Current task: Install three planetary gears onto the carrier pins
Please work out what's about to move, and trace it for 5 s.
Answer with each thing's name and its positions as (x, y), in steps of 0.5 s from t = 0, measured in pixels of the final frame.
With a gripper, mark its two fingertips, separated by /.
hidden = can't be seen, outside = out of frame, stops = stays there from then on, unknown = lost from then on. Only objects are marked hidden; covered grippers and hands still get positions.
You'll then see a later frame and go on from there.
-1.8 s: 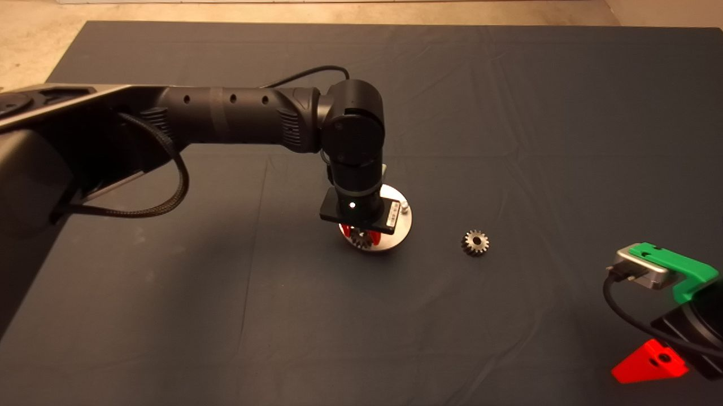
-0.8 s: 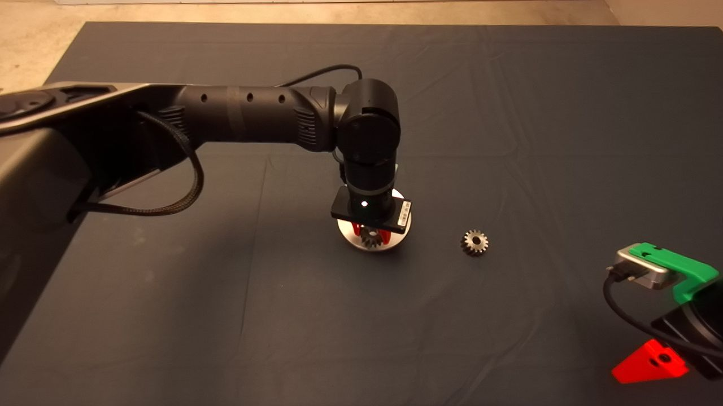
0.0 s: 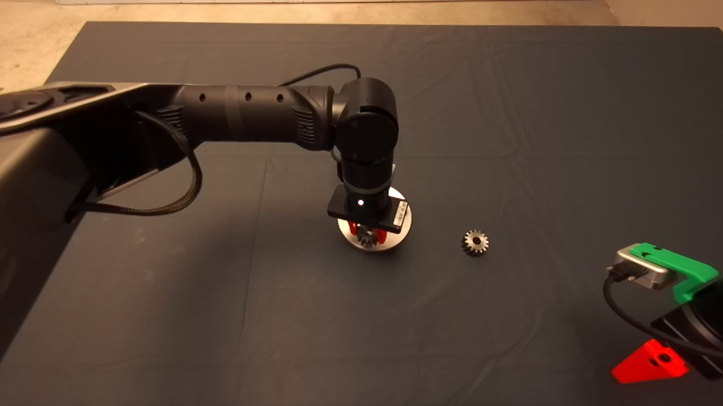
robot's left gripper: (361, 236)/(376, 239) (357, 235)/(372, 238) (357, 237)/(372, 240) (359, 236)/(374, 240) (359, 234)/(373, 238) (359, 236)/(374, 239) (358, 236)/(375, 240) (357, 236)/(377, 240) (354, 235)/(377, 240) (290, 241)/(320, 247) (167, 308)/(213, 314)
robot's right gripper: (623, 377)/(672, 348) (623, 377)/(672, 348) (623, 378)/(672, 350) (623, 378)/(672, 350) (623, 378)/(672, 350) (623, 378)/(672, 350) (623, 378)/(672, 350) (623, 378)/(673, 350) (623, 378)/(673, 350) (616, 334)/(660, 307) (526, 244)/(558, 222)

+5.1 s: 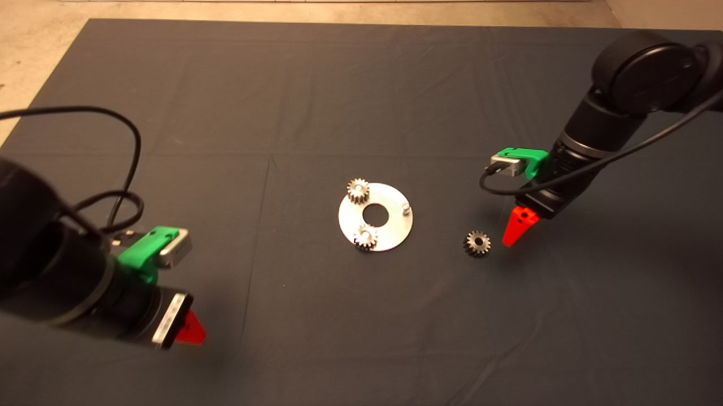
robot's left gripper: (145, 333)/(196, 339) (128, 360)/(183, 365) (127, 360)/(181, 367) (126, 362)/(180, 371) (126, 365)/(180, 375) (126, 366)/(178, 377) (123, 370)/(176, 382) (121, 372)/(174, 383) (119, 373)/(172, 385) (116, 376)/(169, 387) (111, 380)/(165, 391)
robot's right gripper: (511, 244)/(540, 221) (505, 248)/(518, 214) (510, 259)/(509, 219) (510, 271)/(500, 228) (489, 262)/(481, 216) (490, 263)/(482, 216) (485, 269)/(478, 222) (482, 270)/(476, 226) (479, 271)/(474, 232) (478, 267)/(474, 233) (475, 261)/(472, 231)

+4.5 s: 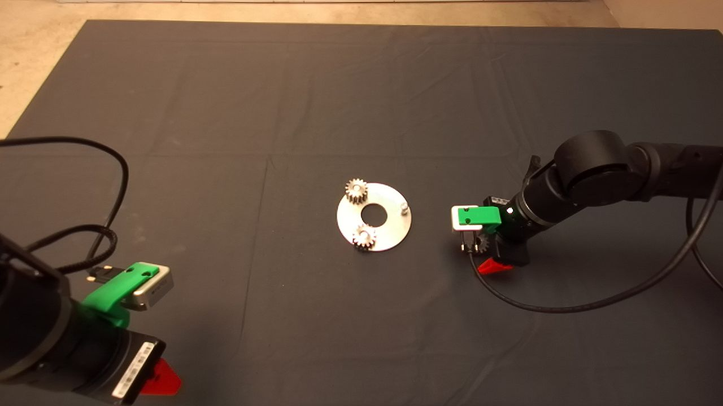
small metal gear: (476, 242) (475, 242) (474, 242) (473, 243) (472, 244) (463, 233) (453, 221) (443, 210) (431, 204) (418, 198) (410, 195)
robot's left gripper: (116, 376)/(169, 387) (112, 380)/(166, 391) (106, 382)/(161, 391) (105, 383)/(160, 392) (103, 384)/(159, 392) (103, 384)/(159, 392) (103, 384)/(158, 392) (99, 388)/(156, 393) stops
robot's right gripper: (478, 268)/(474, 233) (475, 261)/(472, 231) (475, 256)/(473, 232) (474, 255)/(472, 235) (473, 256)/(472, 236) (473, 254)/(472, 237) (463, 232)/(463, 214) (445, 220)/(445, 202) (427, 211)/(429, 195) (411, 208)/(412, 192) (407, 205)/(409, 189)

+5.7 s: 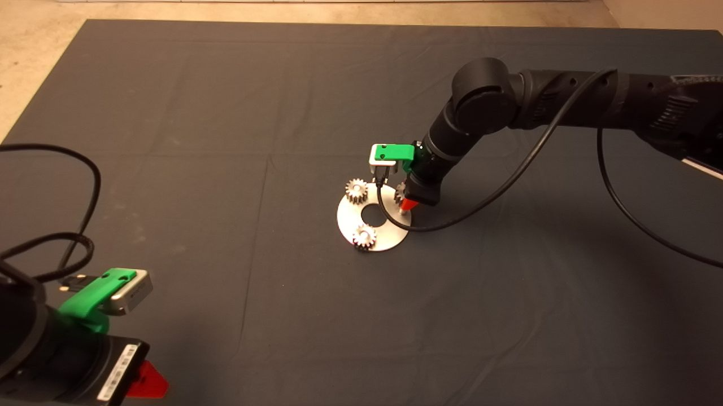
robot's right gripper: (404, 206)/(406, 191) (400, 210)/(402, 194) (400, 210)/(401, 195) (401, 211)/(403, 196) (402, 212)/(403, 196) (405, 221)/(405, 204) stops

